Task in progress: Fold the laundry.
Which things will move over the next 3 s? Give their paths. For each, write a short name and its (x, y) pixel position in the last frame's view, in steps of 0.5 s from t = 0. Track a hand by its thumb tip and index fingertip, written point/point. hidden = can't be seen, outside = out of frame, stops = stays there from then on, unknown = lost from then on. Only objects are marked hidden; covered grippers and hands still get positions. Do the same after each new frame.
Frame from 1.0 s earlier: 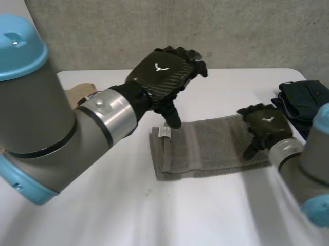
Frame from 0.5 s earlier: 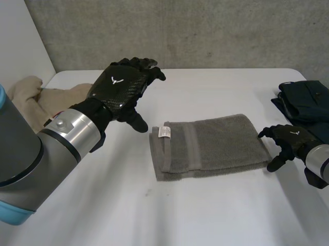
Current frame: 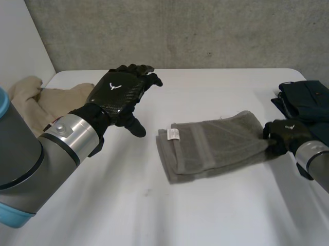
gray towel: (214, 147) (196, 152) (196, 152) (196, 152) (195, 152) (194, 152) (192, 152)
left robot hand: (142, 134)/(160, 85) (123, 125)/(137, 74) (175, 126)/(192, 84) (184, 167)/(187, 136) (191, 165)/(214, 123) (198, 163)/(241, 111) (205, 161)/(268, 98)
right robot hand: (269, 152)/(265, 137) (189, 174)/(167, 139) (225, 143)/(212, 99) (217, 166)/(199, 130) (215, 170)/(199, 130) (213, 174)/(199, 129) (211, 179)/(199, 129)

